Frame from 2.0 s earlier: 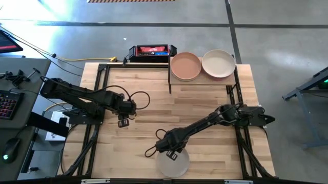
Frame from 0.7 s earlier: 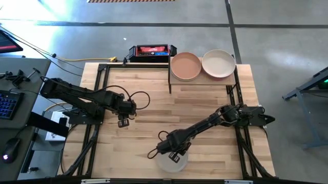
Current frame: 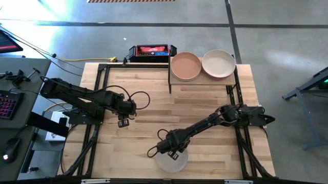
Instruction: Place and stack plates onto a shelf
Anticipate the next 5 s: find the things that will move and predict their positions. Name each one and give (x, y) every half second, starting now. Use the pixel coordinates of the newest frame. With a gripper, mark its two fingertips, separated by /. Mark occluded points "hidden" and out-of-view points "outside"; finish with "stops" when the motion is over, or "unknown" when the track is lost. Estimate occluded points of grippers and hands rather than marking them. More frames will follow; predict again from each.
gray plate: (172, 159) (175, 157) (179, 160) (180, 152) (179, 127) (182, 92) (185, 63) stops
robot's left gripper: (127, 111)/(127, 115) (127, 111)/(127, 115) (127, 111)/(127, 115) (127, 111)/(127, 115) (128, 107)/(128, 111) (134, 101)/(135, 105) (137, 93)/(138, 96) (135, 88)/(136, 91) stops
robot's right gripper: (183, 147)/(184, 145) (186, 146)/(187, 145) (188, 147)/(188, 147) (192, 141)/(192, 141) (191, 119)/(191, 119) (198, 86)/(198, 86) (200, 59)/(200, 59) (199, 59)/(199, 59) (199, 64)/(199, 64) stops

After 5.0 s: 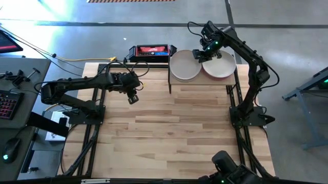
robot's right gripper: (199, 63)/(199, 63) (199, 62)/(199, 62) (199, 62)/(199, 62) (199, 60)/(199, 60) (199, 60)/(199, 60) (197, 61)/(200, 60) (199, 63)/(201, 63) (197, 64)/(200, 64) (200, 61)/(202, 61) (199, 70)/(201, 70) (198, 71)/(200, 70)

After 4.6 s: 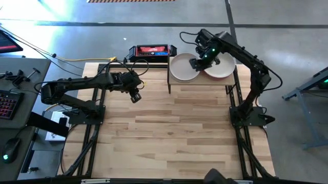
robot's left gripper: (137, 87)/(138, 90) (137, 87)/(138, 90) (137, 87)/(138, 90) (136, 87)/(138, 90) (131, 80)/(133, 83) (109, 75)/(112, 78) (115, 82)/(116, 85) (124, 87)/(125, 90) (125, 90)/(126, 93) (125, 87)/(126, 91) (124, 85)/(125, 89)
robot's right gripper: (197, 71)/(199, 71) (198, 71)/(201, 70) (197, 71)/(200, 70) (195, 73)/(197, 72) (190, 59)/(192, 58) (188, 61)/(190, 59) (181, 82)/(183, 80) (193, 93)/(194, 91) (202, 99)/(203, 97) (204, 104)/(205, 101) (206, 104)/(206, 101)

